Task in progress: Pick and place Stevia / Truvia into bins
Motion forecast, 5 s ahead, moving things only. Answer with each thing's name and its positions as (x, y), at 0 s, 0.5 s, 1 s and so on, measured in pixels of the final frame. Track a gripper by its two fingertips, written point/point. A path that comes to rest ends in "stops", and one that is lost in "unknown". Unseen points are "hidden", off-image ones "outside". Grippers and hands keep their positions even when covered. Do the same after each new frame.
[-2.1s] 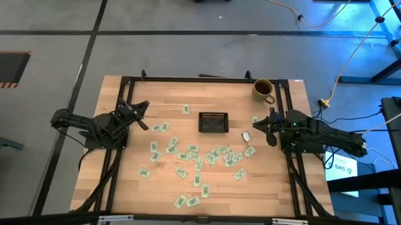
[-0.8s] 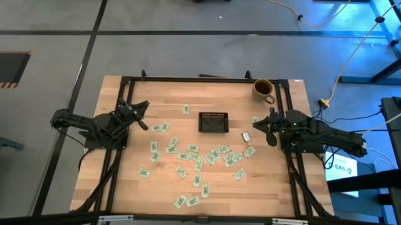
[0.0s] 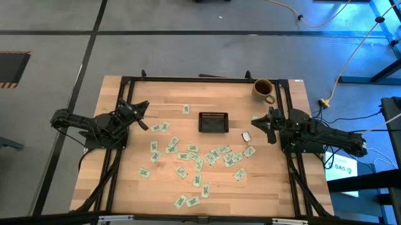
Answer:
robot's right gripper: (252, 124)/(252, 122) (252, 122)/(252, 121) (252, 120)/(252, 119) (248, 113)/(249, 112) (248, 128)/(249, 127) (248, 132)/(250, 130) (246, 132)/(250, 129) (247, 134)/(249, 132) (248, 132)/(248, 132) (237, 122)/(237, 122) (219, 115)/(219, 115)

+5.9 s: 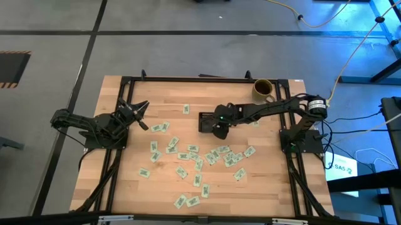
robot's right gripper: (218, 123)/(218, 122) (233, 121)/(234, 119) (255, 119)/(257, 117) (255, 124)/(257, 123) (255, 126)/(257, 125) (257, 126)/(258, 126) (249, 121)/(249, 121) (225, 118)/(225, 118) (220, 125)/(220, 125) stops

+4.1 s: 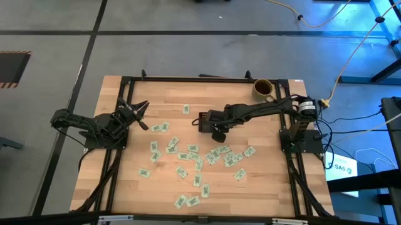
robot's right gripper: (220, 125)/(220, 125) (221, 125)/(221, 124) (220, 124)/(220, 123) (216, 126)/(216, 125) (216, 128)/(217, 126) (224, 135)/(225, 132) (227, 147)/(227, 145) (228, 148)/(229, 145) (230, 148)/(230, 148) (233, 146)/(233, 146) (228, 147)/(228, 146)

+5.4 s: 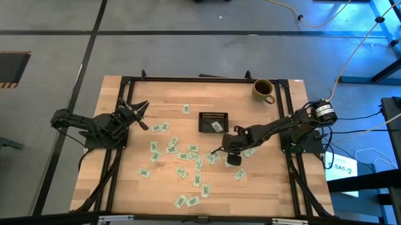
green sweetener packet: (224, 149) hidden hidden hidden hidden hidden (217, 127) (213, 125) stops
robot's right gripper: (229, 149)/(230, 147) (233, 149)/(233, 147) (233, 149)/(233, 147) (235, 150)/(235, 148) (236, 148)/(236, 148) (232, 145)/(232, 145) (221, 124)/(221, 124) (219, 123)/(219, 123) (219, 125)/(219, 125) (219, 126)/(219, 125) (230, 130)/(231, 127)

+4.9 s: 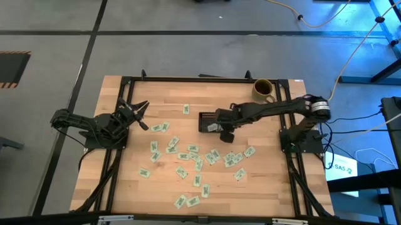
robot's right gripper: (226, 127)/(227, 125) (246, 144)/(247, 142) (250, 151)/(251, 150) (250, 152)/(250, 151) (252, 152)/(253, 151) (251, 151)/(251, 151) (250, 152)/(251, 150) (252, 152)/(252, 152) (246, 151)/(246, 151) (249, 153)/(250, 150) (250, 152)/(250, 152)

